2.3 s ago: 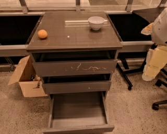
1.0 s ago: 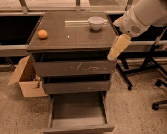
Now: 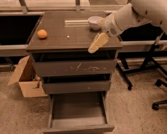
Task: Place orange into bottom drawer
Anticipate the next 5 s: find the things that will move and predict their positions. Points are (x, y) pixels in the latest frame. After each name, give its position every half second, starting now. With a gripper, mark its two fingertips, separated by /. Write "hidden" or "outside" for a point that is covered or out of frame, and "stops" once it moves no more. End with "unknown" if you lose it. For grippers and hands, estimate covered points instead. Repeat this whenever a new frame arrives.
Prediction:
robot gripper: (90, 51)/(98, 22) (77, 45)/(83, 18) (61, 39)/(68, 14) (58, 39)/(65, 15) (55, 39)/(62, 16) (49, 38)/(58, 17) (43, 38)/(53, 18) (40, 39)/(52, 21) (37, 40)/(50, 23) (36, 39)/(47, 26) (36, 37)/(43, 27)

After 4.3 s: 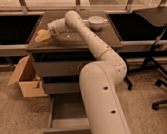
orange: (42, 34) (41, 33) (40, 33) (39, 32) (38, 32) (38, 35) (41, 43) (45, 54) (50, 63) (52, 67) (57, 76)
robot gripper: (36, 40)/(48, 25) (36, 38)/(44, 27) (36, 35)/(40, 29) (35, 35)/(39, 27) (34, 35)/(37, 27) (34, 39)/(37, 30) (37, 47)/(39, 37) (40, 58)/(43, 48) (44, 67)/(48, 57) (47, 71)/(51, 61) (52, 79)/(55, 70)

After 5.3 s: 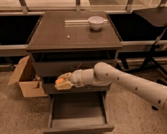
orange: (60, 83) (62, 88) (67, 94) (72, 102) (75, 106) (77, 108) (79, 109) (81, 109) (82, 109) (83, 108) (84, 108)
robot gripper: (56, 87)/(59, 78) (58, 92)/(61, 83) (63, 98)/(66, 90) (68, 105)/(71, 97) (72, 110)/(74, 102) (74, 111)/(76, 104) (75, 112)/(78, 104) (77, 112)/(80, 105) (79, 112)/(81, 105) (80, 111)/(82, 105) (81, 110)/(83, 104)

